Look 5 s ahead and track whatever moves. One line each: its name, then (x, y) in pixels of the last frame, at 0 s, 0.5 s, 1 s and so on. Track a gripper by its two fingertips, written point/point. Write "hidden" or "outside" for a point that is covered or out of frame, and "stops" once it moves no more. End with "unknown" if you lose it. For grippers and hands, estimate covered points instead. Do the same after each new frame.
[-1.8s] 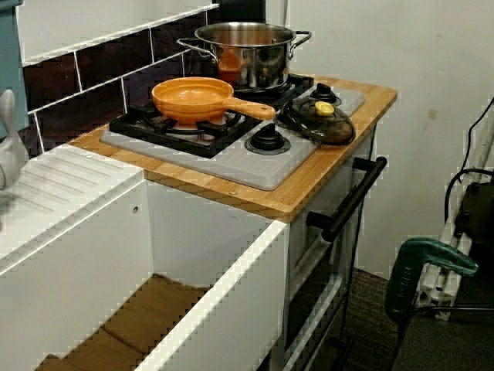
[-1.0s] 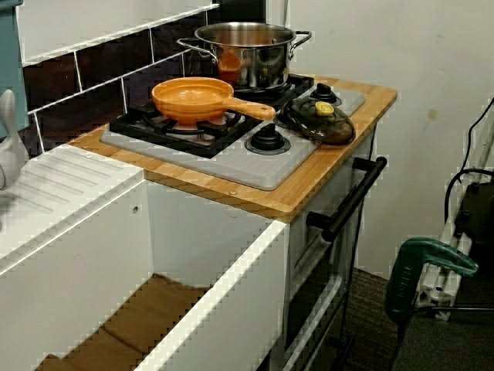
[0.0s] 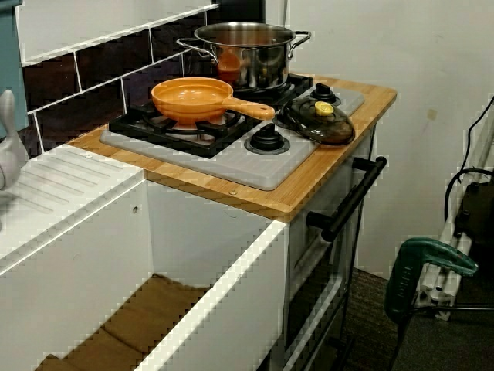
black robot gripper: outside outside (269, 7)/(283, 6) (263, 18)/(277, 16) (257, 30)/(272, 26) (247, 34)/(262, 30) (236, 34)/(252, 30) (227, 34)/(243, 30) (222, 31)/(237, 27) (221, 38)/(236, 33) (221, 51)/(237, 47)

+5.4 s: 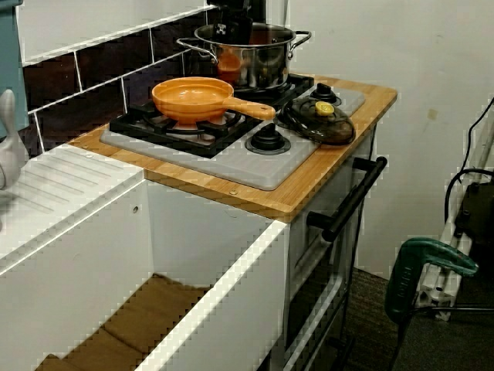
yellow corn cob: hidden hidden hidden hidden hidden hidden (235, 26) hidden hidden (235, 0) (228, 13)
stainless steel pot: (245, 56) (237, 52) (228, 48) (233, 52) (238, 57) stops
black robot gripper: (221, 62)/(239, 57) (217, 68)/(234, 62) (213, 75)/(230, 67) (217, 73)/(233, 66) (221, 71)/(236, 65) (224, 56)/(236, 49) (228, 33)/(235, 25) outside outside outside outside

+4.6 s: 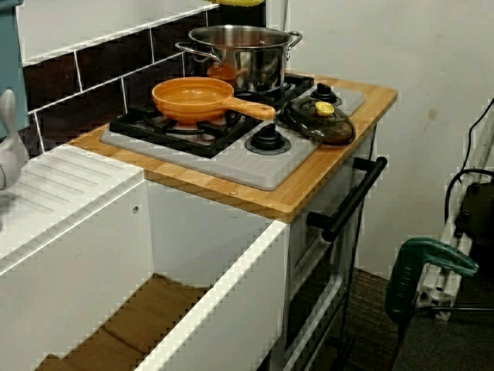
yellow corn cob: (235, 0) (227, 16) (218, 31) (209, 47) (207, 56) (207, 64) (205, 74) (199, 86) stops
black robot gripper: outside outside outside (200, 60)/(210, 50) (200, 65)/(210, 56) (200, 73)/(210, 64) (199, 77)/(209, 68) (195, 78)/(207, 69) (194, 70)/(208, 63) (192, 53)/(210, 43) (190, 42)/(214, 33)

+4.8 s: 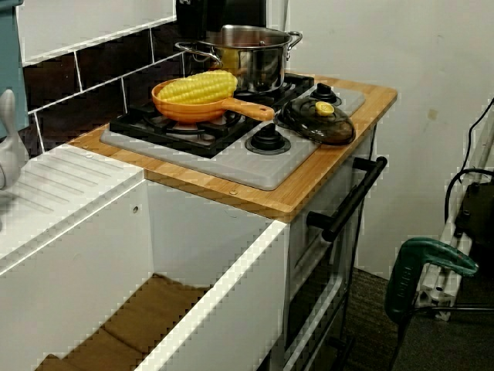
black robot gripper: (190, 43)/(211, 31) (189, 42)/(217, 35) (192, 44)/(221, 41) (201, 50)/(222, 47) (209, 56)/(223, 54) (209, 56)/(220, 54) (203, 52)/(215, 50) (200, 50)/(212, 47) (208, 54)/(220, 52) (213, 60)/(226, 57) (218, 66)/(230, 63)

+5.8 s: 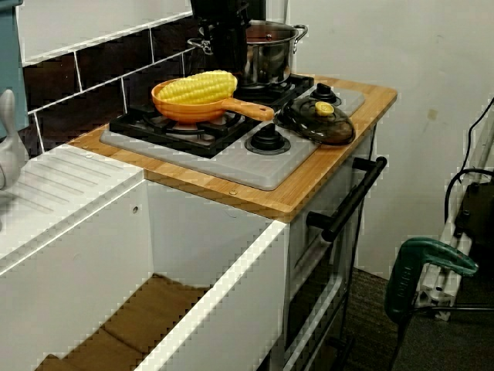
black robot gripper: (225, 76)/(238, 72) (221, 58)/(232, 55) (216, 40)/(227, 38) (229, 24)/(241, 22) (254, 9)/(269, 5) (265, 15)/(281, 11) (268, 20)/(284, 16) (259, 23)/(274, 18) (251, 26)/(265, 21) (249, 39)/(264, 33) (248, 51)/(263, 46)

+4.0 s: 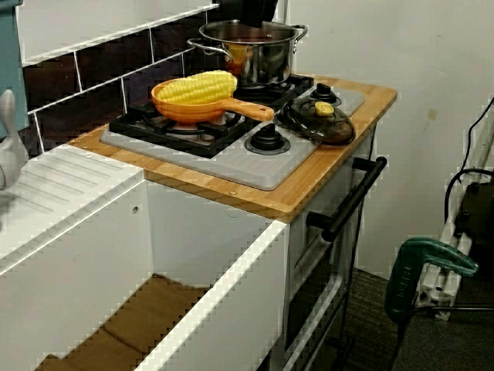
black robot gripper: (251, 26)/(265, 21) (249, 39)/(264, 33) (248, 51)/(263, 46) (249, 59)/(264, 54) (251, 64)/(267, 59) (254, 69)/(270, 63) (252, 68)/(268, 63) (248, 67)/(265, 62) (245, 66)/(261, 61) (246, 69)/(262, 64) (249, 73)/(265, 68)

